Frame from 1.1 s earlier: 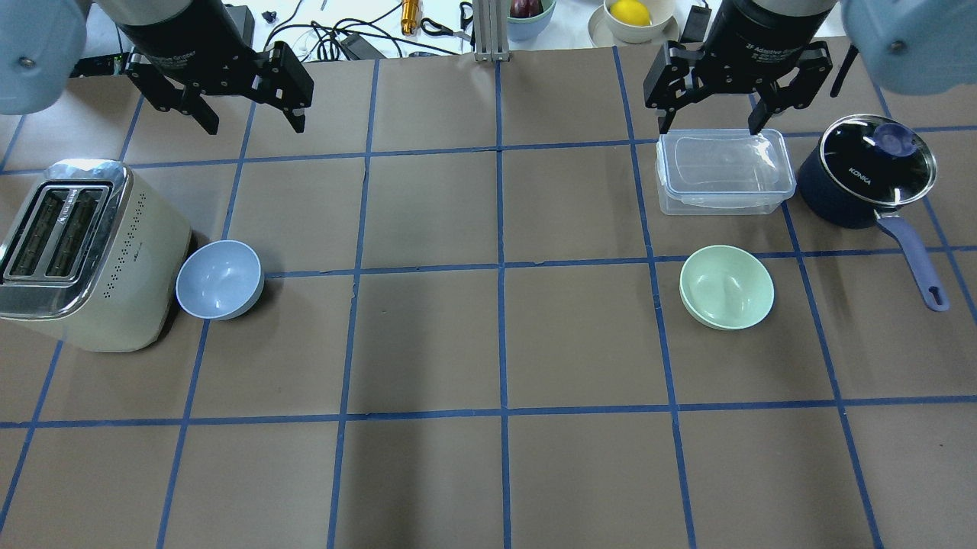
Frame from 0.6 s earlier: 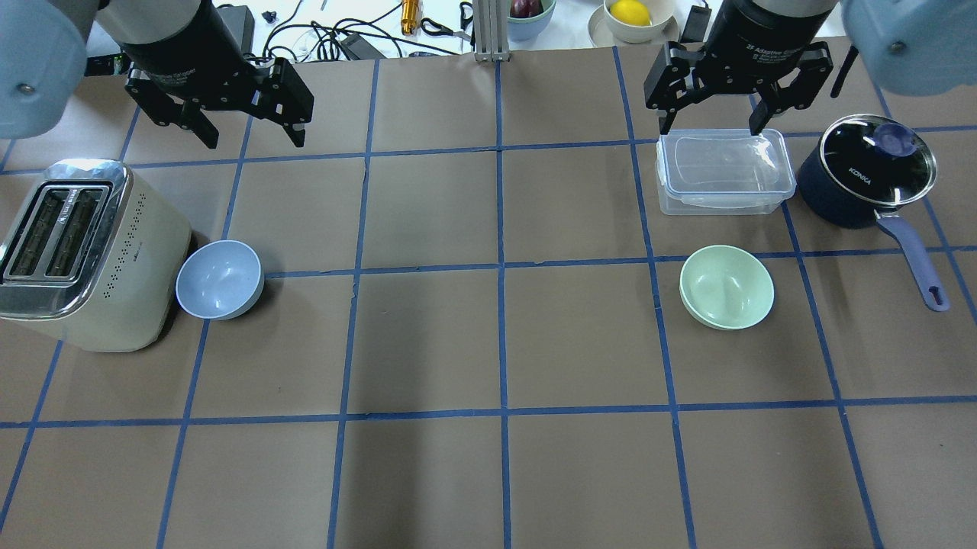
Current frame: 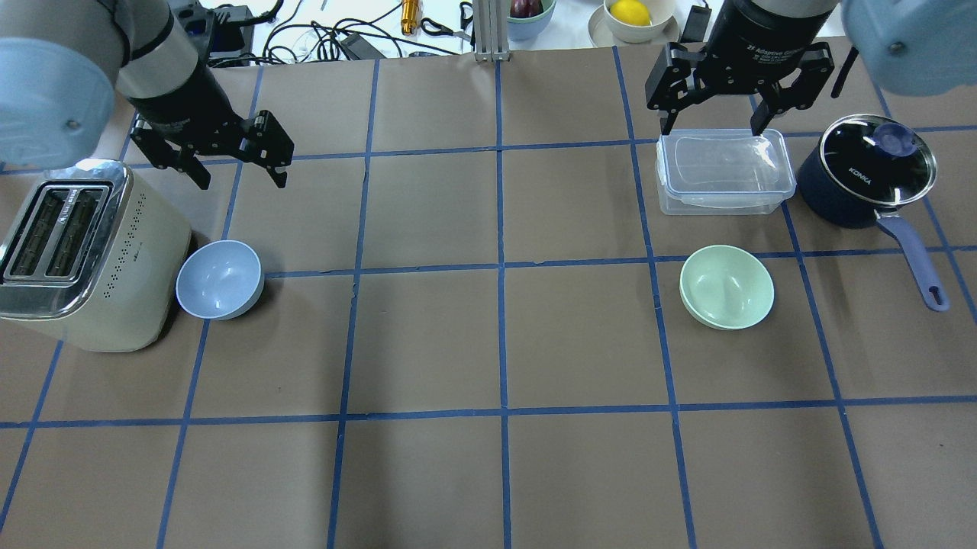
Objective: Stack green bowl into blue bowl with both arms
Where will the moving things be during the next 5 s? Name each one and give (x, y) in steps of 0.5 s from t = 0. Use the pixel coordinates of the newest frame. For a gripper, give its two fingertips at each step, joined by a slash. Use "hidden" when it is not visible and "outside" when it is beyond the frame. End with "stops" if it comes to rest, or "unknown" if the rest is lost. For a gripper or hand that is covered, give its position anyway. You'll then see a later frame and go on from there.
blue bowl: (220, 279) (220, 279) (220, 279) (223, 273) (277, 252) (399, 246) (475, 261) (493, 269) stops
green bowl: (727, 287) (727, 287) (727, 287) (727, 287) (727, 287) (727, 287) (727, 287) (727, 287) (727, 287) (707, 278) (658, 254)
robot's left gripper: (211, 185)/(281, 183) (213, 246)/(271, 243) (227, 273)/(278, 274) (250, 279)/(261, 279) (305, 250)/(308, 250) (460, 230)/(463, 229) (517, 255)/(519, 254) (503, 233)/(532, 228) (382, 168)/(448, 163) (257, 131)/(331, 131) (220, 134)/(295, 135)
robot's right gripper: (667, 127)/(750, 128) (668, 128)/(750, 128) (668, 128)/(750, 129) (668, 128)/(751, 129) (672, 130)/(754, 130) (712, 137)/(792, 135) (781, 188)/(854, 185) (771, 255)/(835, 253) (742, 298)/(797, 297) (760, 298)/(774, 298) (755, 276)/(758, 277)

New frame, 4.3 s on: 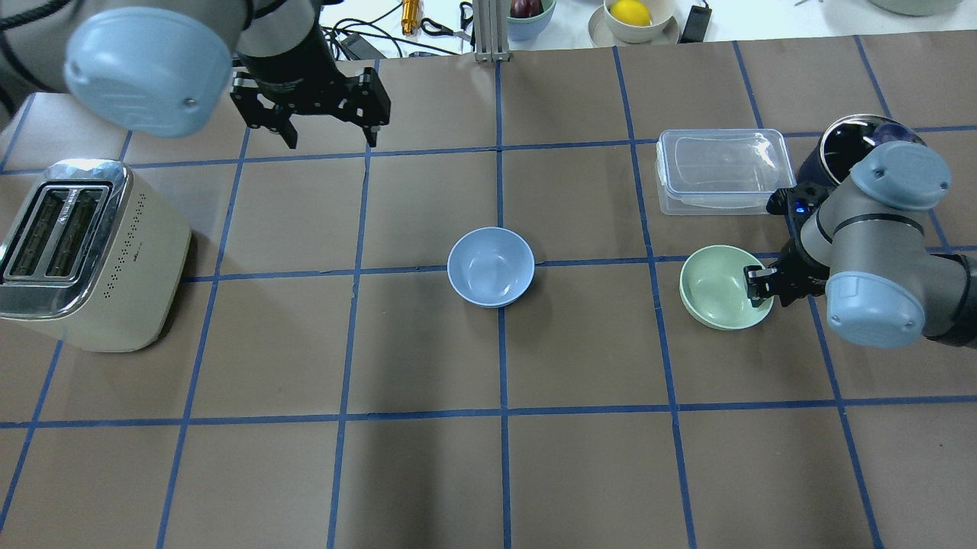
green bowl: (727, 287) (677, 263) (628, 239) (566, 226) (497, 250) (488, 262) stops
robot's left gripper: (303, 144)/(375, 141) (224, 130)/(300, 131) (209, 140)/(285, 143) (203, 144)/(279, 146) stops
robot's right gripper: (749, 299)/(786, 298) (764, 292)/(768, 292) (715, 247)/(718, 247) (608, 239)/(611, 240) (539, 260)/(542, 261) (527, 266)/(532, 267) (516, 227)/(561, 237) (574, 151)/(642, 158) (663, 146)/(742, 142) (688, 167)/(769, 160) (689, 167)/(770, 161)

